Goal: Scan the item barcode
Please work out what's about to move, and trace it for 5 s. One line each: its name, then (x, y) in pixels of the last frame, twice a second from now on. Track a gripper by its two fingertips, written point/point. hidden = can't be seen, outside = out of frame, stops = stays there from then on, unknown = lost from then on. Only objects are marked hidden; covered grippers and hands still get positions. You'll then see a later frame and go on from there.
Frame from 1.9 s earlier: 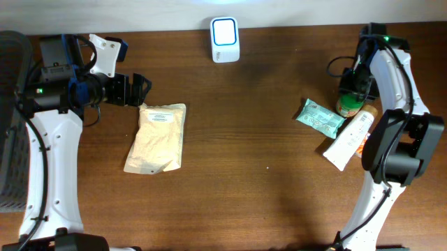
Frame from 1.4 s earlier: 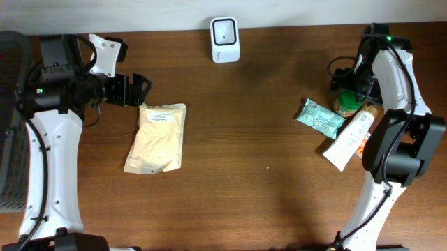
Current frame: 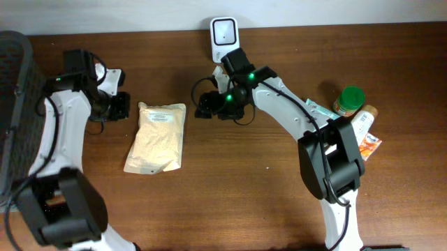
beige food pouch: (157, 139) (164, 138) (182, 138) (191, 138) (191, 138) (189, 139) (220, 126) (254, 122) (248, 143) (243, 147) (242, 148)
robot's left gripper: (125, 111)/(125, 111) (134, 129)/(134, 129) (167, 131)/(167, 131) (167, 119)/(167, 119) (171, 126)/(171, 126) (172, 129)/(172, 129) (173, 130)/(173, 130) (171, 128)/(171, 128) (171, 127)/(172, 127) (170, 127)/(170, 127) (203, 127)/(203, 127)
robot's right gripper: (197, 114)/(217, 116) (197, 115)/(217, 116) (198, 115)/(218, 117) (216, 117)/(230, 120) (205, 129)/(217, 133) (193, 133)/(200, 135) (199, 136)/(199, 136) (257, 116)/(257, 116) (242, 138)/(248, 132) (232, 128)/(249, 122) (257, 129)/(270, 129)

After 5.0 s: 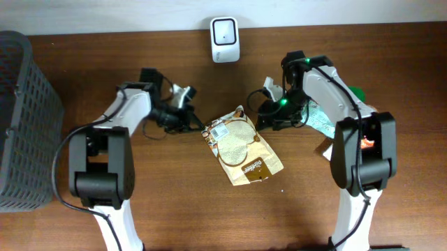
beige food pouch: (242, 148) (242, 148) (236, 146) (225, 145) (214, 146) (212, 142) (210, 145) stops
robot's left gripper: (203, 127)/(203, 127) (218, 144)/(218, 144) (217, 131)/(217, 131) (212, 123)/(212, 123) (206, 121)/(206, 121) (203, 120)/(203, 120) (205, 122)/(205, 122) stops
robot's right gripper: (257, 129)/(270, 129) (254, 129)/(267, 129) (249, 130)/(262, 129) (248, 139)/(258, 141) (217, 138)/(223, 141) (212, 128)/(217, 132) (222, 137)/(230, 143) (245, 151)/(256, 156) (254, 164)/(265, 169) (224, 146)/(234, 153) (207, 136)/(214, 140)

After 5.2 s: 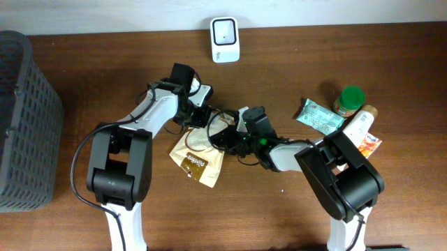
beige food pouch: (206, 146) (227, 137) (236, 138) (238, 115) (284, 166) (284, 166) (284, 166) (284, 166) (283, 164) (258, 142) (242, 131)
robot's left gripper: (205, 123)/(205, 123) (178, 113)/(178, 112) (165, 110)/(172, 109) (157, 109)/(177, 108) (153, 109)/(181, 108) (167, 105)/(192, 104) (218, 129)/(239, 137) (249, 138)/(264, 160) (250, 127)/(262, 148) (218, 119)/(235, 133) (194, 123)/(214, 130)
robot's right gripper: (212, 140)/(212, 140) (231, 130)/(231, 130) (236, 127)/(236, 127) (234, 105)/(234, 105) (244, 94)/(244, 94) (275, 104)/(283, 104) (300, 98)/(309, 99) (300, 97)/(311, 98) (301, 98)/(315, 99) (301, 98)/(316, 99) (274, 122)/(287, 126)

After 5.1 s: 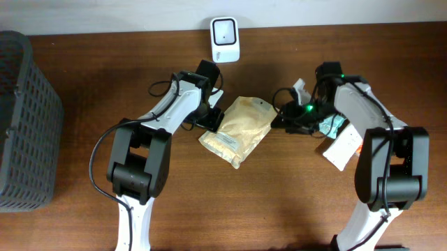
beige food pouch: (239, 130) (236, 130) (230, 125) (244, 128) (271, 128) (246, 145) (236, 152) (236, 152) (239, 150) (241, 146) (239, 138)
robot's left gripper: (195, 123)/(215, 130) (195, 123)/(215, 130) (194, 124)/(214, 130) (172, 121)/(200, 126) (169, 120)/(197, 125) (168, 119)/(196, 124) (186, 129)/(196, 129) (186, 113)/(187, 113) (164, 110)/(176, 111) (161, 108)/(174, 109) (187, 106)/(199, 109)
robot's right gripper: (271, 126)/(283, 131) (238, 126)/(250, 134) (239, 123)/(239, 123) (251, 123)/(251, 123) (271, 125)/(271, 125) (213, 155)/(224, 146) (260, 131)/(278, 128) (249, 144)/(259, 142) (218, 186)/(232, 181) (260, 169)/(278, 165) (272, 136)/(290, 137)

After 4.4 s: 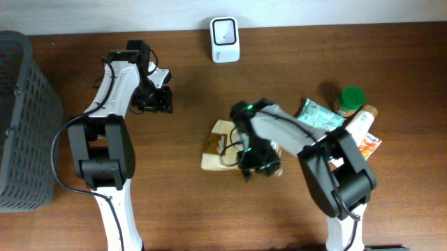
beige food pouch: (241, 148) (240, 140) (238, 132) (237, 128) (237, 128) (237, 128) (229, 130) (212, 133) (233, 130) (233, 132) (232, 126)
robot's left gripper: (158, 109)/(171, 110) (181, 105)/(193, 108) (202, 114)/(211, 118) (195, 118)/(200, 120) (214, 101)/(218, 103) (219, 105)/(224, 107) (218, 106)/(222, 108) (211, 104)/(215, 105) (212, 116)/(215, 117) (214, 118)/(216, 118) (179, 97)/(183, 97)
robot's right gripper: (249, 179)/(267, 174) (272, 139)/(291, 139) (252, 121)/(269, 123) (233, 118)/(247, 120) (255, 104)/(270, 110) (250, 108)/(265, 114) (229, 118)/(242, 124) (212, 124)/(219, 127) (219, 110)/(227, 116) (225, 119)/(225, 119) (224, 112)/(224, 112)

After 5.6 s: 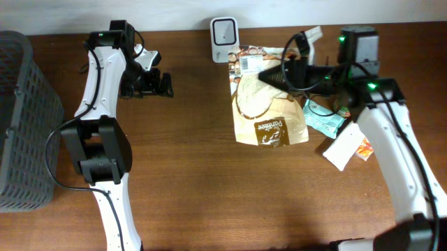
beige food pouch: (266, 96) (271, 93) (260, 49) hidden (244, 30) (253, 36) (284, 58) (316, 80) (347, 104) (368, 129) (360, 130)
robot's right gripper: (260, 79)/(260, 79) (262, 77)/(262, 77) (244, 46)/(244, 46) (232, 24)/(232, 24) (231, 20)/(231, 20) (237, 23)/(237, 22) (233, 26)/(233, 25) (280, 40)/(280, 40) (351, 87)/(351, 87) (381, 106)/(382, 107) (358, 102)/(380, 124)

